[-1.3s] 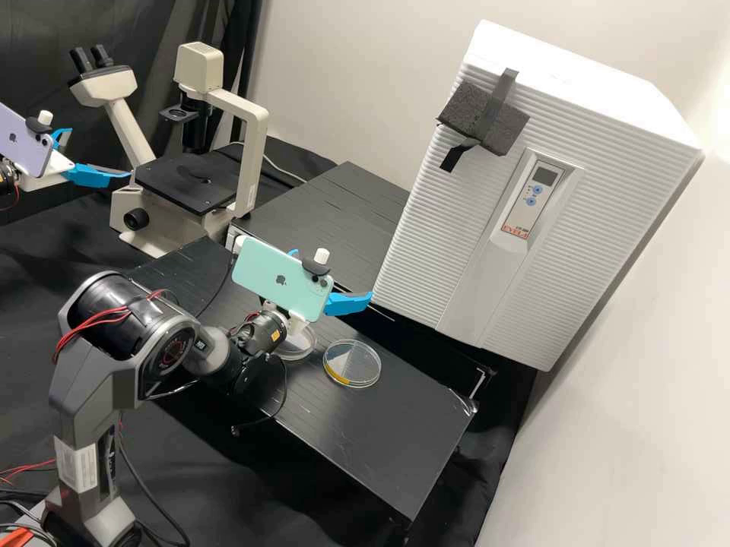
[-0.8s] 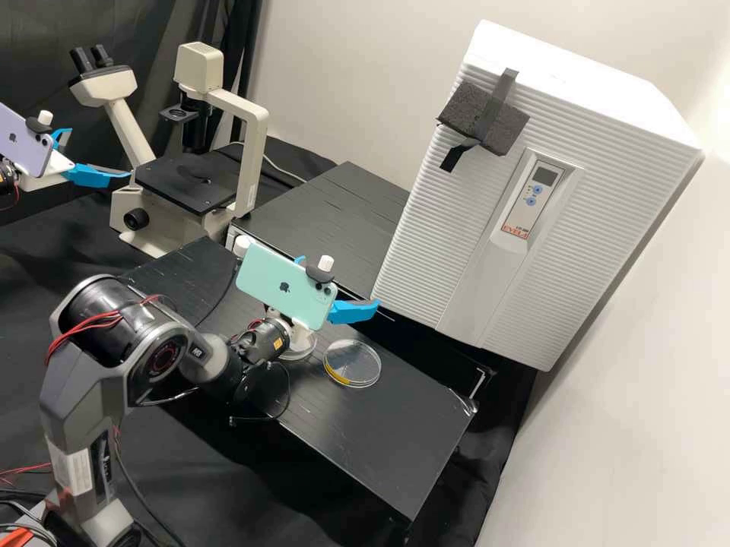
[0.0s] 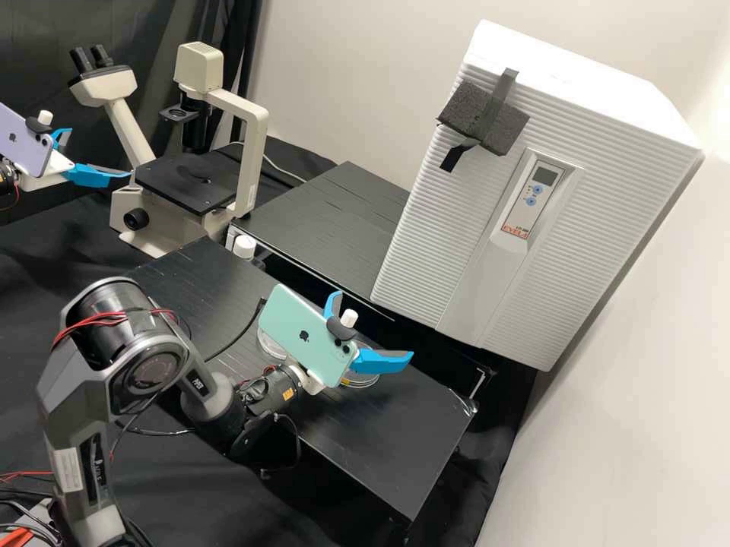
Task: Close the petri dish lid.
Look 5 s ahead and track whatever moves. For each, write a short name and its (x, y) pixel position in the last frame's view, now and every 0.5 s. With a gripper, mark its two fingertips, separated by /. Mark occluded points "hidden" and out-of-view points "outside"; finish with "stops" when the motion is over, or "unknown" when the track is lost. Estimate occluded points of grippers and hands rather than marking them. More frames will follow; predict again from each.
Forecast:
clear petri dish lid: (352, 364) (352, 364) (352, 364) (352, 364) (354, 364) (356, 364) (358, 365) (355, 356) (324, 330) (288, 306) (287, 319)
robot's right gripper: (405, 358)/(339, 300) (399, 381)/(335, 323) (395, 393)/(330, 333) (392, 395)/(327, 337) (386, 388)/(335, 344) (386, 387)/(335, 343) (388, 387)/(337, 343) (389, 381)/(338, 334) (358, 339)/(300, 296) (321, 316)/(259, 283) (324, 328)/(264, 295)

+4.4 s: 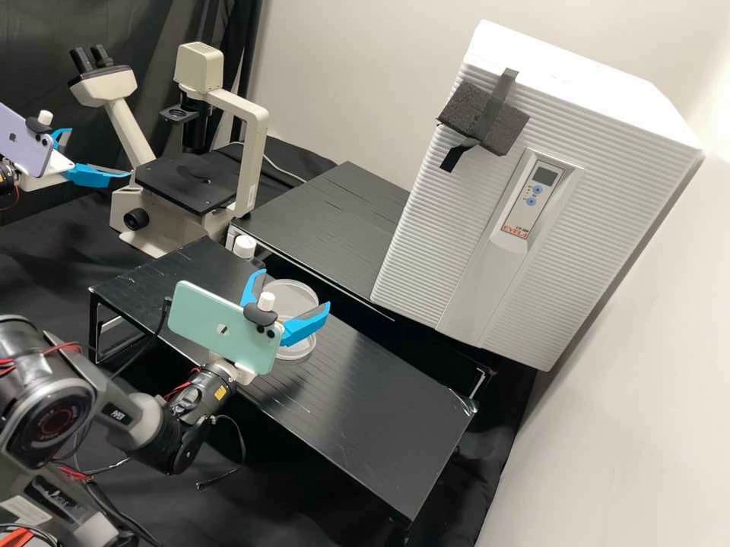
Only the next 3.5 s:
clear petri dish lid: (289, 303) (287, 316) (286, 329) stops
robot's right gripper: (322, 312)/(258, 279) (324, 328)/(264, 295) (319, 337)/(258, 305) (325, 345)/(247, 305) (324, 342)/(246, 303) (333, 337)/(255, 293) (358, 365)/(288, 313) (368, 372)/(301, 322)

